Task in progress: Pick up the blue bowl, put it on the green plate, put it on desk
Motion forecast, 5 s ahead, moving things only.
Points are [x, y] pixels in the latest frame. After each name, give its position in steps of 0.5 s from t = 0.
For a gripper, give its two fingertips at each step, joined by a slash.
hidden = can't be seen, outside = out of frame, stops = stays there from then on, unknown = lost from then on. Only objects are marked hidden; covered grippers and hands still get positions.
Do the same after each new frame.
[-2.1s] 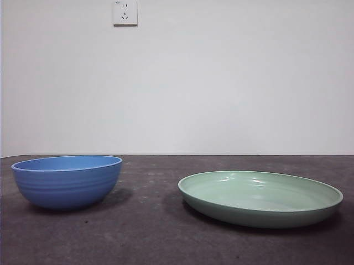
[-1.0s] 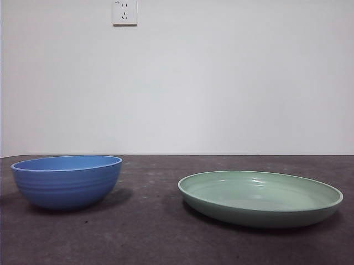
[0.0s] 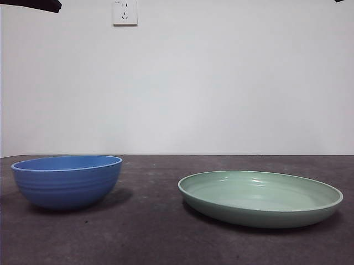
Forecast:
blue bowl: [66, 182] [66, 182] [66, 182] [66, 182] [66, 182] [65, 181] [72, 165] [128, 135] [222, 149] [250, 173] [249, 179]
left gripper: [61, 6]/[58, 12] [45, 32]/[44, 36] [41, 40]/[39, 43] [57, 76]/[2, 114] [57, 145]/[0, 173] [42, 177]/[6, 193] [32, 164]/[25, 171] [87, 129]/[80, 133] [183, 141]/[177, 145] [210, 160]/[202, 162] [219, 162]/[205, 161]

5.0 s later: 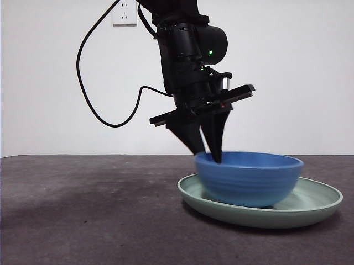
blue bowl: [249, 179] [248, 180] [248, 180] [248, 180] [248, 180] [248, 180] [248, 180] [248, 180] [246, 180] [236, 178] [198, 147]
green plate: [260, 199] [260, 199] [260, 199] [260, 199] [260, 199] [260, 199] [260, 199] [260, 199] [259, 199] [250, 198] [208, 165]
left gripper: [219, 162]/[205, 161] [216, 108]/[166, 121] outside outside outside outside outside outside outside outside outside
right gripper: outside outside outside outside outside [324, 116]/[353, 138] [308, 161]/[352, 182] [317, 177]/[346, 187] [306, 195]/[331, 197] [302, 196]/[317, 194] [262, 165]/[275, 164]

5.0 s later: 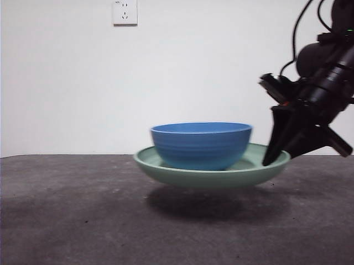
blue bowl: [201, 146] [137, 156] [140, 180] [143, 183] stops
green plate: [212, 165] [145, 177] [149, 200] [151, 203] stops
right gripper: [265, 165]/[278, 164] [209, 174]/[221, 173] [212, 192]/[226, 193] [210, 185]/[237, 200] [224, 127]/[263, 153] [233, 46]/[283, 87] outside outside outside outside outside

